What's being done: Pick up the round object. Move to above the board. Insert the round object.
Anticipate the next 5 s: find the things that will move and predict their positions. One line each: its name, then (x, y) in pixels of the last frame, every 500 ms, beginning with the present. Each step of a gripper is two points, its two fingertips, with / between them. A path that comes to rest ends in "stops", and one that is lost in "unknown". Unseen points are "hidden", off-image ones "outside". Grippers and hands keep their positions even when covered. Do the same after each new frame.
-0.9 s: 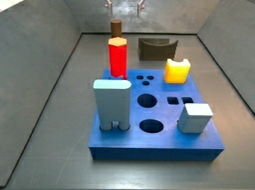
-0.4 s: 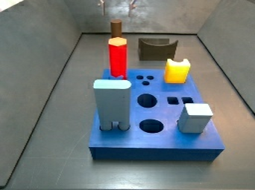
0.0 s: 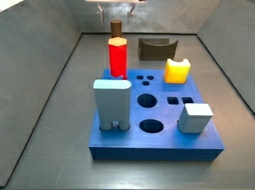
brown cylinder: (116, 35) (116, 35) (115, 35) (114, 32) (113, 30) (109, 15) (106, 4) hidden hidden hidden hidden
gripper: (128, 24)/(105, 23) (126, 32)/(105, 31) (121, 32)/(111, 32) (120, 30)/(110, 30) (119, 29)/(109, 29) (115, 15)/(105, 14) outside outside outside outside outside

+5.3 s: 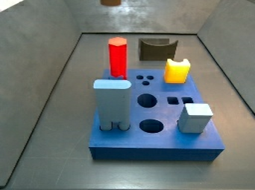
brown cylinder: (111, 0) (116, 1) (134, 8) (149, 35) (161, 56) (158, 68) (156, 80) (147, 81) (148, 83) (151, 85) (151, 94)
gripper: outside outside outside (163, 36)/(141, 35) (173, 55)/(151, 54) (169, 77)/(150, 75) (167, 78)/(148, 76) (156, 81)/(137, 78) (158, 82)/(139, 80) (164, 85)/(145, 83) (161, 93)/(143, 91)

